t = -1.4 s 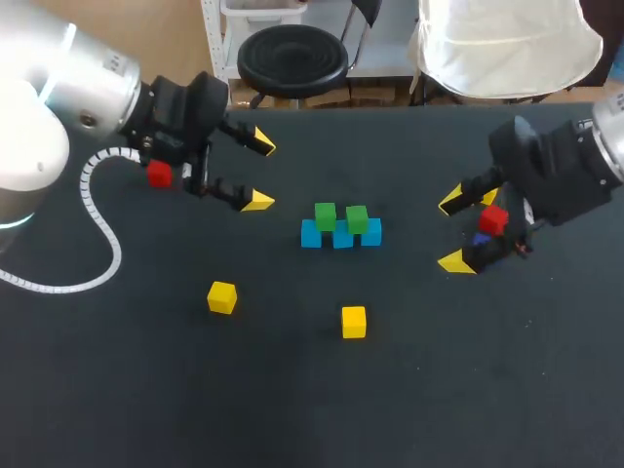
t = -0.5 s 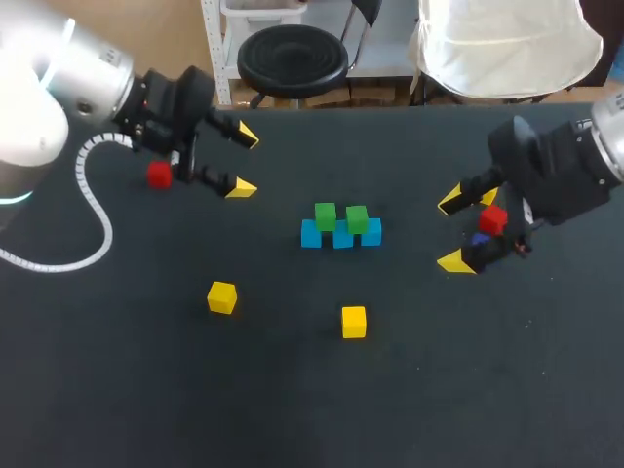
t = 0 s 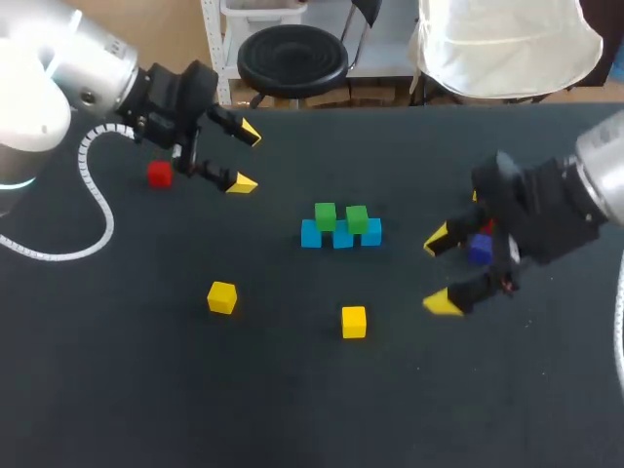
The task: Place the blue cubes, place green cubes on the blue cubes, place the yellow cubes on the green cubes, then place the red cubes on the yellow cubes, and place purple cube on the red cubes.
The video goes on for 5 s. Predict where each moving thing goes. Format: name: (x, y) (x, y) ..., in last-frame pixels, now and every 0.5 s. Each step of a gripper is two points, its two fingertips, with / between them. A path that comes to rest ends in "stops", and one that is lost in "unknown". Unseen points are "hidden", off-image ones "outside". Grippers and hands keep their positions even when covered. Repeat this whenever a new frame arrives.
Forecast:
robot's right gripper: (430, 303)/(431, 251) (400, 363)/(395, 298) (372, 371)/(360, 313) (376, 375)/(364, 318) (378, 374)/(366, 316) (372, 366)/(361, 316) (366, 346)/(363, 330) (374, 355)/(364, 304) (368, 353)/(357, 301) (365, 356)/(354, 305) (361, 350)/(352, 303)

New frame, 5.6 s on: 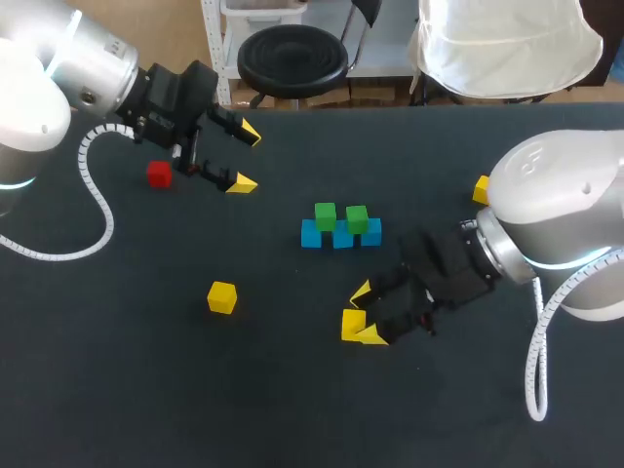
yellow cube: (353, 326) (353, 326) (354, 321) (355, 314) (357, 297) (359, 248) (358, 237) (356, 225) (354, 220) stops
robot's right gripper: (359, 335)/(356, 306) (359, 345)/(357, 294) (358, 345)/(358, 299) (355, 333)/(354, 301) (358, 307)/(358, 289) (361, 249)/(361, 230) (359, 236)/(359, 218) (359, 227)/(360, 209) (354, 226)/(355, 210) stops

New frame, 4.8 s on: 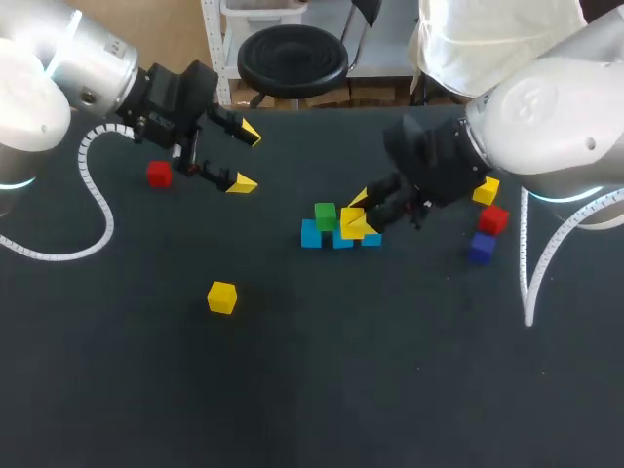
yellow cube: (353, 223) (349, 215) (347, 215) (348, 210) (349, 213) (348, 214) (349, 215) (347, 215) (346, 212) stops
robot's right gripper: (353, 228)/(354, 212) (351, 219)/(351, 204) (348, 219)/(348, 204) (349, 213)/(350, 198) (350, 217)/(351, 202) (349, 217)/(349, 203) (350, 220)/(350, 205) (348, 220)/(348, 205) (348, 215)/(347, 201) stops

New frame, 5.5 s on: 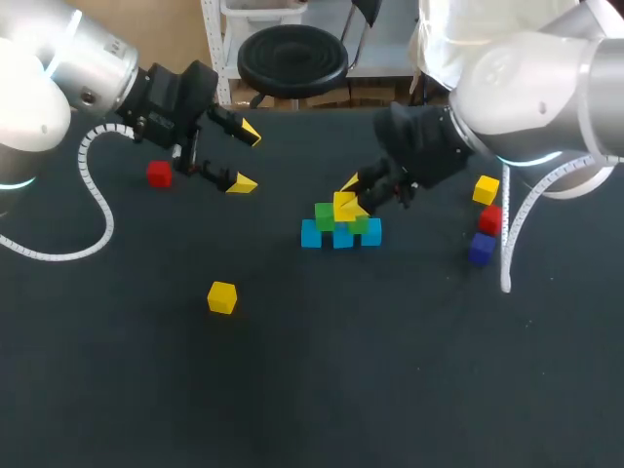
robot's right gripper: (345, 210)/(346, 196) (343, 209)/(344, 195) (342, 208)/(343, 194) (341, 208)/(342, 195) (341, 208)/(342, 192) (356, 208)/(355, 167) (410, 200)/(407, 157) (433, 201)/(431, 157) (433, 201)/(431, 157) (461, 188)/(463, 144) (506, 182)/(509, 142)

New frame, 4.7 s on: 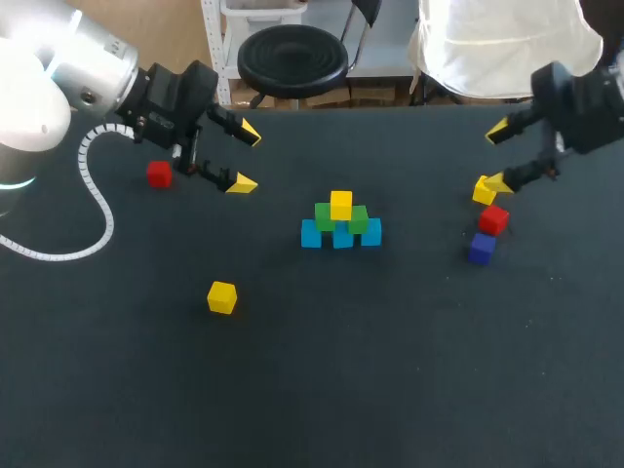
yellow cube: (486, 190) (486, 190) (486, 190) (486, 190) (486, 190) (486, 190) (486, 190) (486, 188) (486, 181) (486, 175) (479, 175)
robot's right gripper: (489, 185)/(493, 142) (505, 180)/(507, 140) (502, 174)/(504, 135) (499, 178)/(499, 147) (498, 192)/(501, 162) (496, 195)/(499, 165) (490, 196)/(492, 167) (486, 198)/(488, 171) (485, 189)/(485, 179) (489, 186)/(489, 176) (488, 166)/(488, 156)

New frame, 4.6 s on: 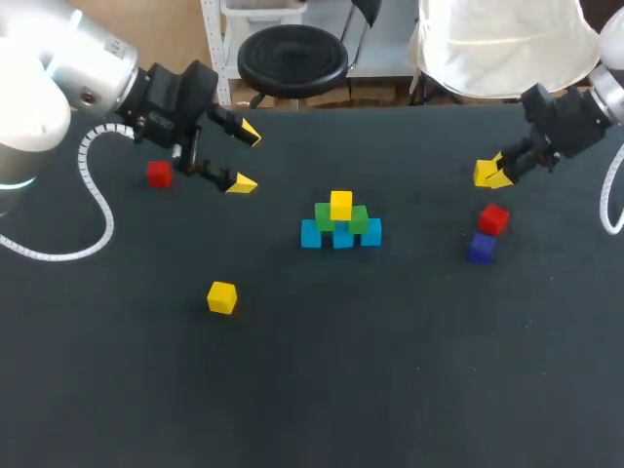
yellow cube: (486, 174) (478, 176) (470, 178) (460, 189) (449, 205) (436, 244) (418, 280) stops
robot's right gripper: (490, 184)/(489, 173) (486, 166)/(485, 156) (469, 187)/(468, 176) (471, 197)/(469, 185) (471, 198)/(469, 186) (441, 255)/(441, 243) (425, 292)/(424, 279) (422, 290)/(420, 276) (422, 291)/(414, 256) (421, 290)/(411, 256) (421, 283)/(416, 266)

